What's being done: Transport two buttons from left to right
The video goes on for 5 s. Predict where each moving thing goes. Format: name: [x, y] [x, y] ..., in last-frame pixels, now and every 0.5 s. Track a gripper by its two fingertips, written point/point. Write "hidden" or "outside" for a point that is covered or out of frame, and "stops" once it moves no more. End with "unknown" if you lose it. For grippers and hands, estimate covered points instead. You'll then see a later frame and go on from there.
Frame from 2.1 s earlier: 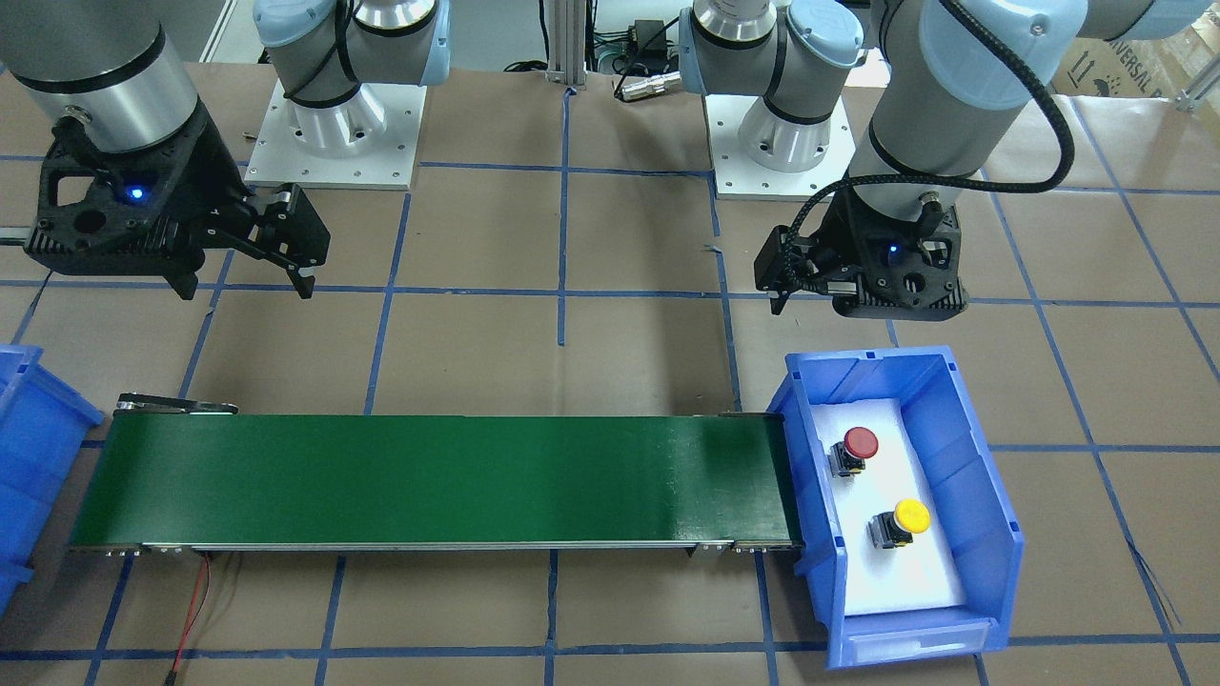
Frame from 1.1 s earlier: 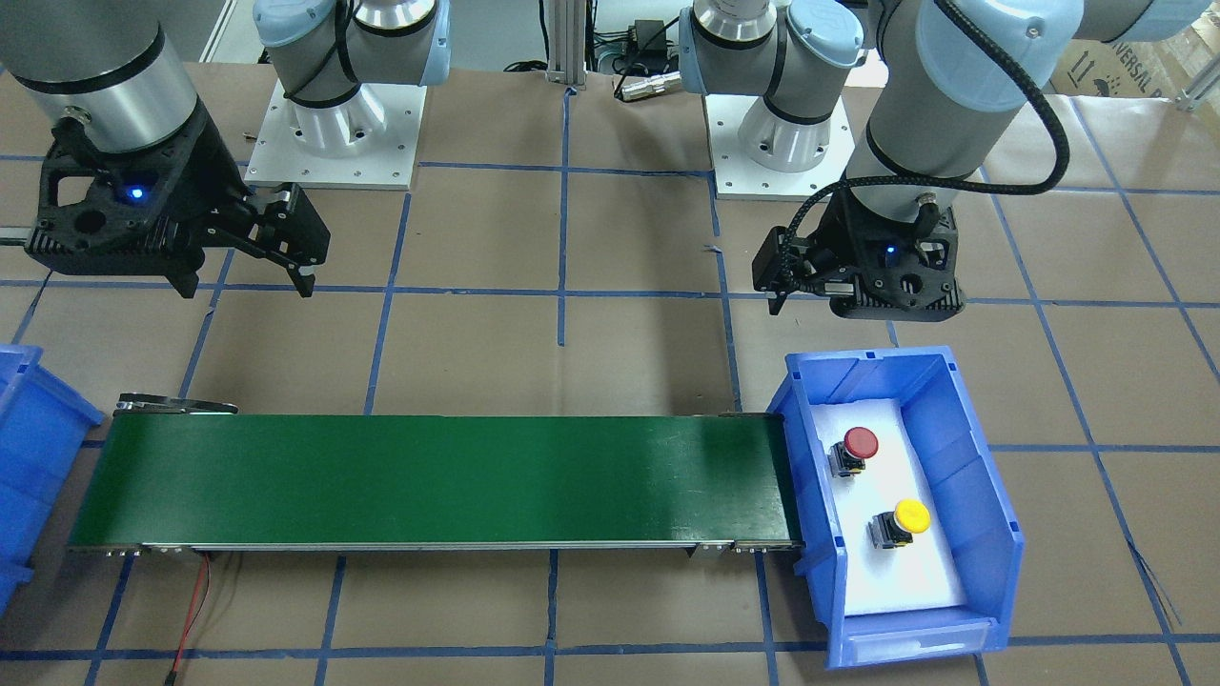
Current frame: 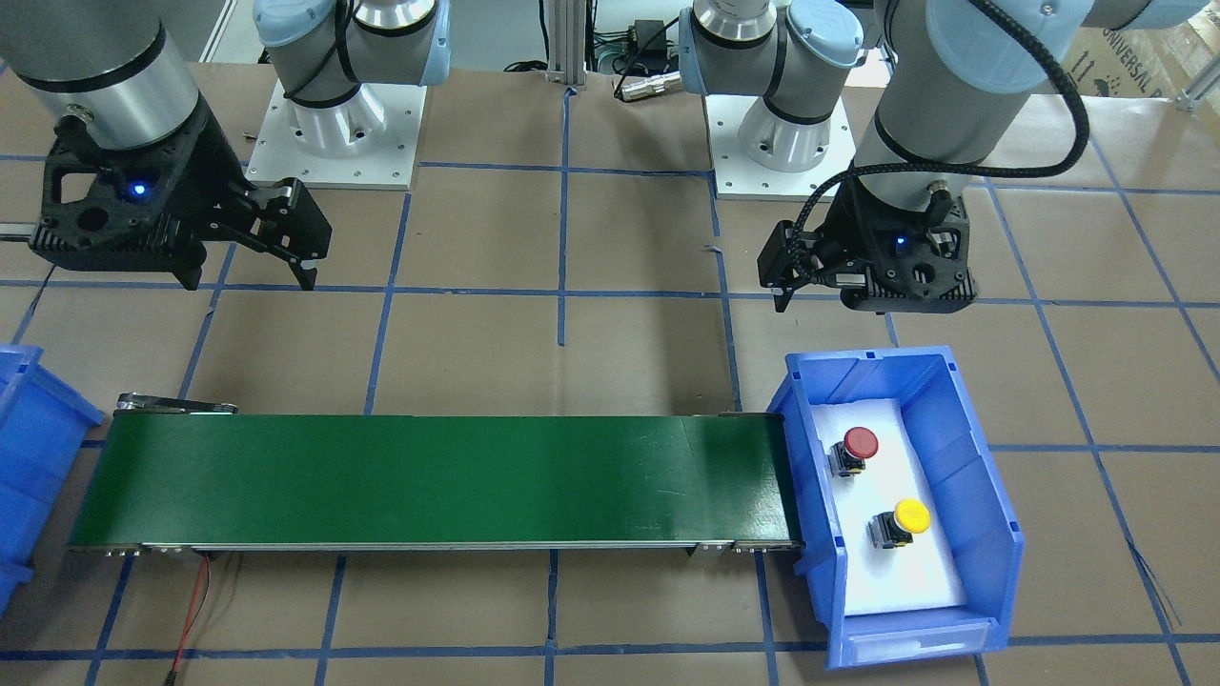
yellow push button: [900, 522] [900, 522] [900, 522] [900, 522] [900, 522] [901, 522] [912, 518] [915, 512] [862, 494] hidden [717, 488]
robot's left gripper: [872, 307]/[782, 305] [880, 275]/[791, 273] [926, 352]/[835, 351] [985, 485]/[901, 488] [947, 527]/[873, 530] [939, 516]/[870, 519] [914, 523]/[884, 524] [937, 509]/[906, 510] [887, 499]/[853, 496] [776, 484]/[746, 469] [737, 491]/[715, 468]

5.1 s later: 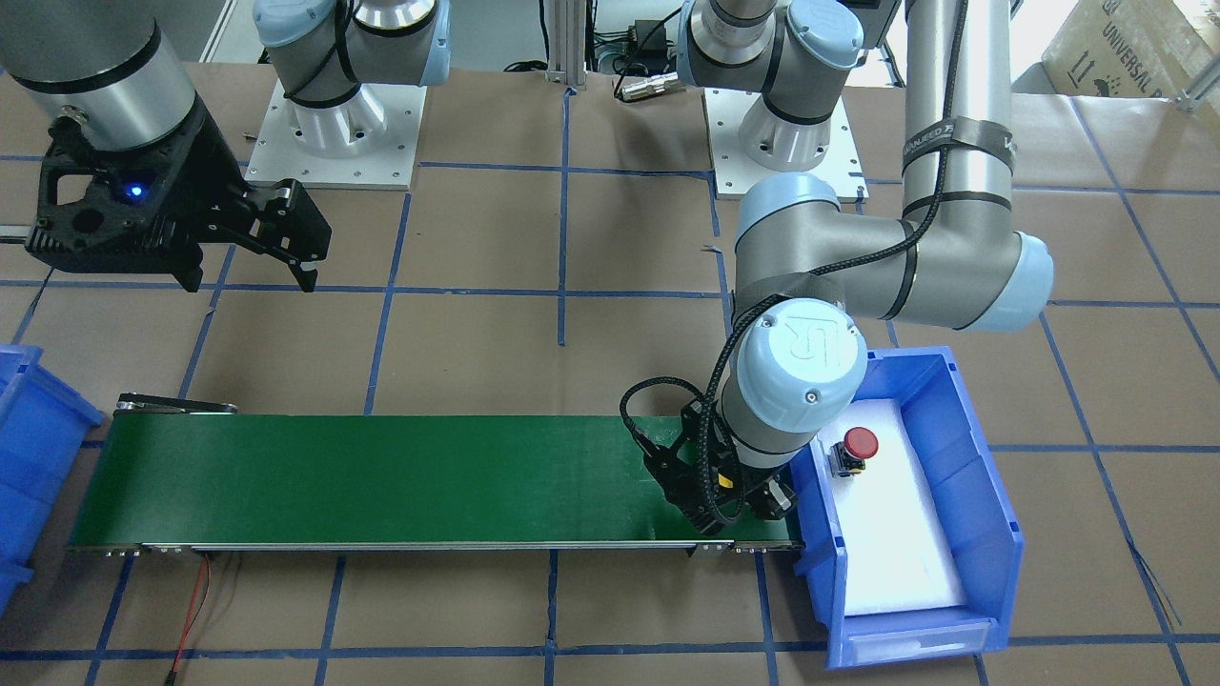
yellow push button: [717, 488] [704, 488] [691, 488] [676, 488] [661, 488] [650, 486] [638, 486] [625, 486] [613, 486] [601, 486] [588, 486]
robot's left gripper: [732, 491]/[711, 468] [712, 502]/[695, 475] [729, 509]/[685, 442] [805, 477]/[742, 413] [916, 374]/[828, 325] [932, 294]/[836, 270] [962, 316]/[871, 303] [948, 392]/[863, 385] [936, 423]/[856, 420] [930, 457]/[853, 460] [921, 458]/[849, 465]
robot's right gripper: [312, 287]/[207, 287] [312, 286]/[208, 287] [312, 290]/[207, 291] [308, 292]/[203, 292] [299, 294]/[193, 296] [289, 294]/[180, 312] [291, 297]/[199, 349] [296, 344]/[238, 414] [239, 376]/[207, 452] [170, 395]/[134, 470] [185, 408]/[159, 483]

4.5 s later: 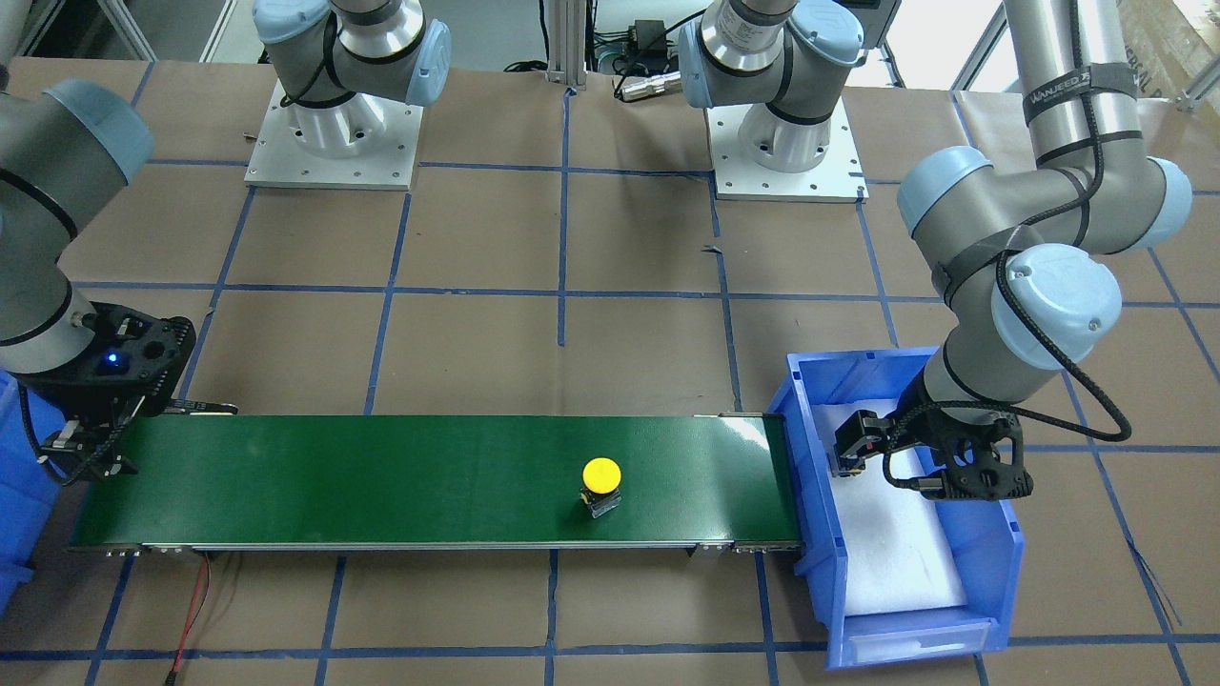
yellow push button: [600, 486] [587, 486] [574, 486] [562, 486] [551, 486] [539, 486] [526, 486] [513, 486] [500, 486] [488, 486] [476, 486]
red push button: [854, 452] [854, 452] [854, 452] [854, 452] [854, 452] [869, 450] [893, 448] [874, 427] hidden hidden [700, 478]
robot's left gripper: [930, 457]/[853, 460] [920, 457]/[848, 465] [903, 449]/[835, 457] [894, 445]/[835, 456] [872, 447]/[834, 456] [870, 453]/[844, 458] [901, 446]/[874, 451] [899, 422]/[867, 423] [830, 437]/[796, 428] [763, 465]/[733, 449] [714, 489]/[691, 466]
robot's right gripper: [170, 395]/[134, 471] [185, 408]/[160, 483] [185, 407]/[157, 482] [184, 405]/[154, 481] [178, 405]/[147, 481] [177, 408]/[144, 484] [181, 416]/[154, 492] [195, 420]/[172, 495] [202, 422]/[181, 498] stops

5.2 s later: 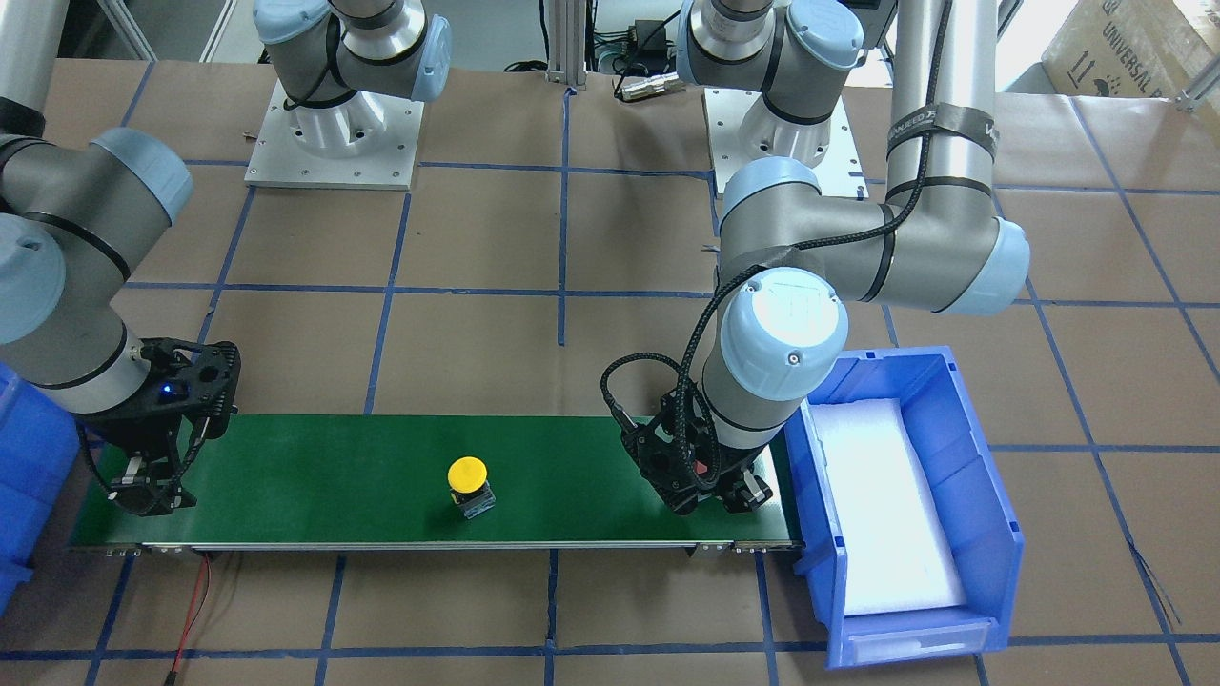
yellow push button: [471, 486] [457, 486] [444, 486] [431, 486] [418, 486] [404, 486] [391, 486] [377, 486] [363, 486] [349, 486] [336, 486]
red push button: [700, 478] [696, 479] [691, 480] [683, 478] [670, 478] [657, 478] [645, 478] [631, 478] [618, 478] [605, 478] [591, 478]
robot's left gripper: [708, 488]/[687, 463] [707, 486]/[692, 459] [715, 494]/[680, 441] [726, 484]/[676, 425] [800, 428]/[724, 377] [916, 293]/[820, 270] [901, 252]/[806, 243] [906, 244]/[813, 239] [901, 253]/[810, 251] [902, 255]/[811, 253] [908, 260]/[816, 259]

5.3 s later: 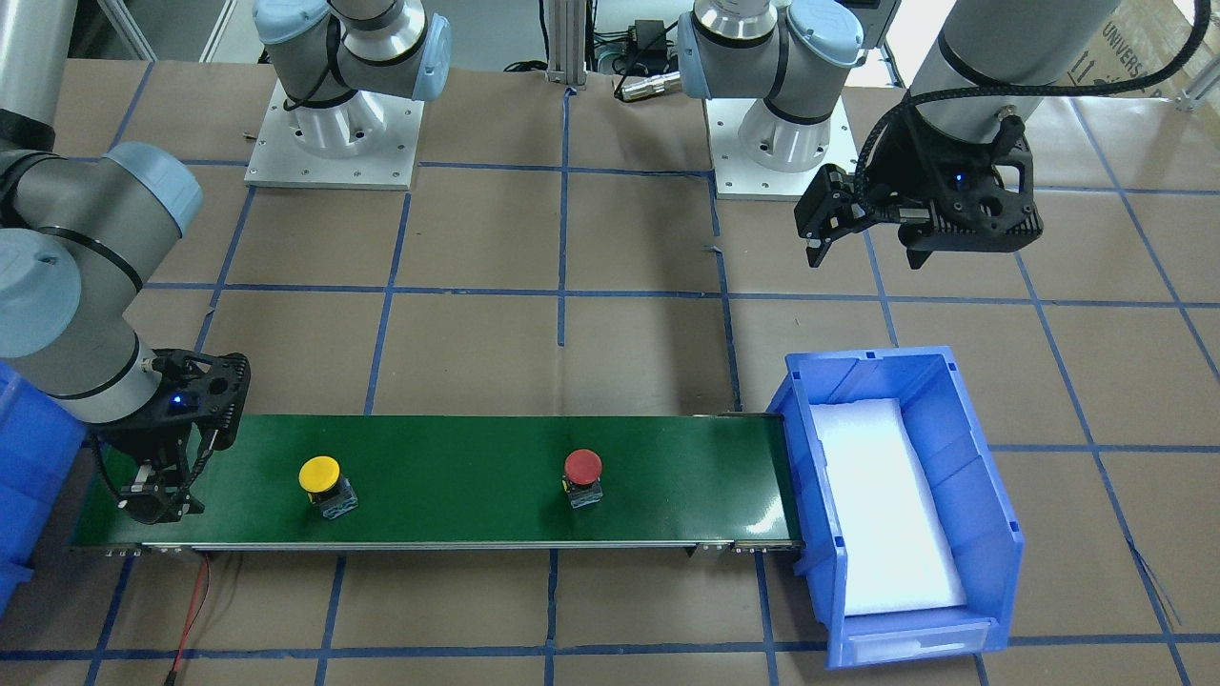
yellow push button: [326, 486] [312, 486] [299, 486] [286, 486] [272, 486] [258, 488] [247, 488] [235, 488] hidden hidden hidden
red push button: [581, 478] [569, 478] [556, 478] [544, 478] [531, 478] [518, 478] [504, 478] [491, 478] [478, 478] [466, 478] [453, 478]
robot's right gripper: [220, 435]/[200, 510] [224, 436]/[203, 511] [225, 439]/[203, 514] [223, 440]/[202, 514] [232, 440]/[212, 515] [236, 441]/[217, 516] [237, 451]/[219, 525] [241, 456]/[225, 527] [238, 466]/[226, 523] [217, 483]/[211, 512] [56, 485]/[38, 517]

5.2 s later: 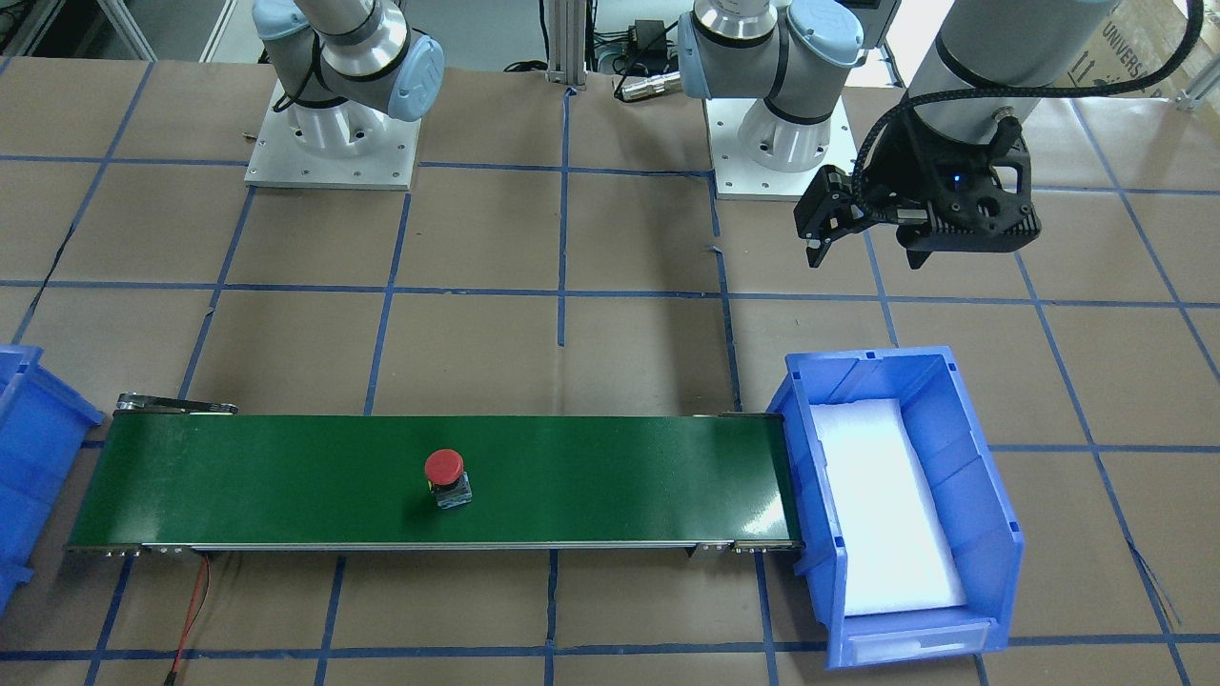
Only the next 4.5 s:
red push button: [448, 478] [435, 478] [422, 478] [409, 478] [397, 478] [386, 478] [372, 478] [358, 478] [344, 478] [330, 478]
robot's right gripper: outside outside outside outside outside outside [26, 408]/outside [130, 429]/[100, 509] [221, 436]/[200, 513] [238, 437]/[223, 513]

